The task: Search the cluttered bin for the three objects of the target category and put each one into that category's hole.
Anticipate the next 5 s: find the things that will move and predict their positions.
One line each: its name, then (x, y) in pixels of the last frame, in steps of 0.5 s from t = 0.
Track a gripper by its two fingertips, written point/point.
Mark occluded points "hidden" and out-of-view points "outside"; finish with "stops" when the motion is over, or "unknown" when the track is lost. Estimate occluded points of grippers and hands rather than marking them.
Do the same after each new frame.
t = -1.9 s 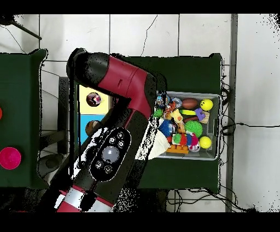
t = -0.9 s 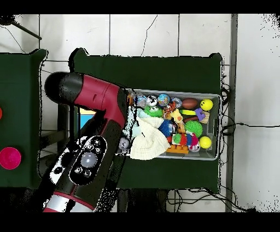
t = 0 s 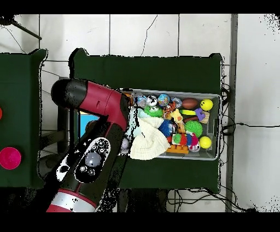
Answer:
multicolored spotted cloth: hidden hidden (78, 100) (80, 100) (86, 100) (94, 100) stops
gripper: (102, 102)/(102, 102) (89, 104)/(89, 104) (78, 108)/(78, 108) (84, 106)/(84, 106) (89, 104)/(89, 104) (100, 104)/(100, 104) (99, 102)/(99, 102) (99, 100)/(99, 100) (98, 98)/(98, 98) (97, 95)/(97, 95) (97, 99)/(97, 99)

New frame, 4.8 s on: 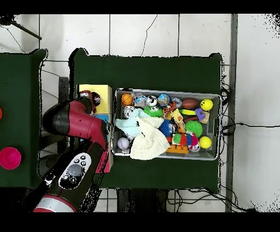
multicolored spotted cloth: (93, 99) (94, 99) (95, 99) (95, 99) (95, 99) (96, 99) (98, 101) (109, 105) (121, 108) stops
gripper: (97, 96)/(97, 96) (99, 98)/(99, 101) (100, 96)/(101, 102) (100, 98)/(101, 103) (102, 102)/(102, 102) (100, 104)/(100, 104) (101, 112)/(101, 112) (109, 109)/(109, 112) (110, 104)/(110, 114) (110, 104)/(110, 114) (120, 103)/(120, 114)

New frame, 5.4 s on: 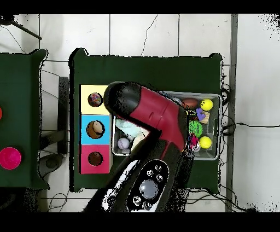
gripper: (144, 97)/(144, 108) (157, 90)/(157, 100) (145, 83)/(146, 93) (133, 80)/(134, 90) (127, 79)/(129, 89) (131, 79)/(132, 88) (130, 89)/(131, 98) (120, 99)/(122, 107) (112, 105)/(113, 114) (121, 111)/(122, 120) (130, 112)/(131, 121)

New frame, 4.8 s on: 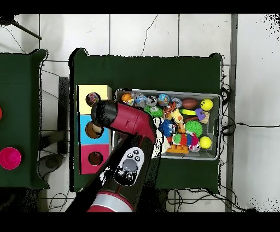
multicolored spotted cloth: (125, 110) (125, 110) (124, 110) (123, 110) (118, 116) hidden hidden (108, 109) (99, 107) (94, 103) (88, 96)
gripper: (125, 113)/(126, 122) (131, 111)/(132, 119) (130, 115)/(130, 115) (128, 114)/(128, 114) (124, 117)/(124, 117) (124, 115)/(124, 115) (127, 106)/(127, 106) (120, 103)/(120, 103) (110, 104)/(110, 104) (106, 103)/(106, 103) (100, 95)/(100, 95)

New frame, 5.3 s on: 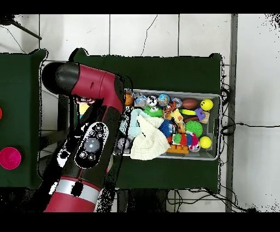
multicolored spotted cloth: (85, 93) (85, 91) (96, 86) (99, 84) (97, 85) (93, 85) (92, 91) (91, 95) (91, 96) stops
gripper: (94, 93)/(94, 93) (94, 91)/(94, 91) (106, 92)/(106, 92) (106, 95)/(106, 95) (103, 95)/(103, 95) (100, 96)/(100, 96) (97, 100)/(97, 100) (95, 104)/(95, 104) (95, 102)/(95, 102) (96, 99)/(96, 99) (96, 99)/(96, 99)

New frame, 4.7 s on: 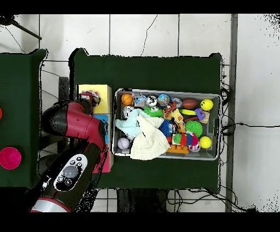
gripper: (96, 99)/(96, 99) (96, 99)/(96, 99) (96, 96)/(96, 99) (96, 95)/(97, 100) (97, 95)/(97, 100) (99, 96)/(99, 101) (101, 103)/(101, 103) (103, 102)/(103, 102) (103, 102)/(103, 102) (105, 107)/(105, 107) (108, 109)/(108, 109)

